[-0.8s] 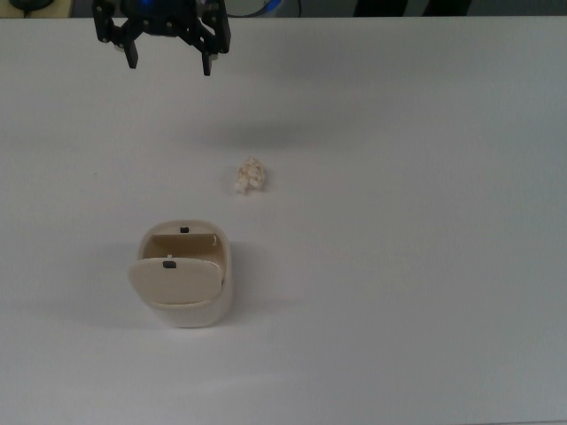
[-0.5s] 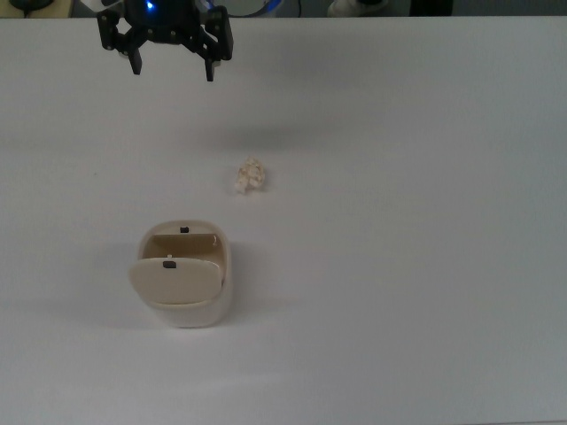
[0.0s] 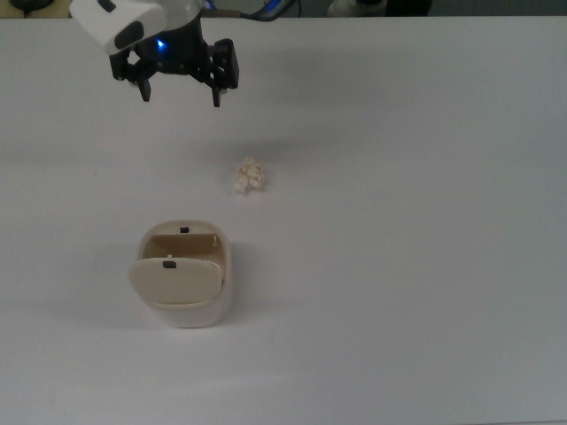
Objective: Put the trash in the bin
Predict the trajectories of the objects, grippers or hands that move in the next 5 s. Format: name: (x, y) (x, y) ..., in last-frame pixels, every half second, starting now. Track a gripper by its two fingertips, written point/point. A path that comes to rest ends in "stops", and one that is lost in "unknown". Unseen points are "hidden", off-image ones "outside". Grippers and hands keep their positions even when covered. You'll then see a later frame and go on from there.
crumpled white paper: (251, 175) (251, 175) (251, 175) (251, 175) (251, 175) (251, 175) (243, 178) (215, 179) (182, 195) (169, 225) hidden
gripper: (137, 99)/(202, 105) (159, 127)/(222, 130) (197, 159)/(254, 157) (233, 168)/(284, 162) (235, 173)/(284, 166) (225, 177)/(269, 173) (232, 179)/(251, 179) (181, 170)/(189, 171) (174, 196)/(188, 198) (150, 235)/(167, 237) (133, 233)/(179, 239)

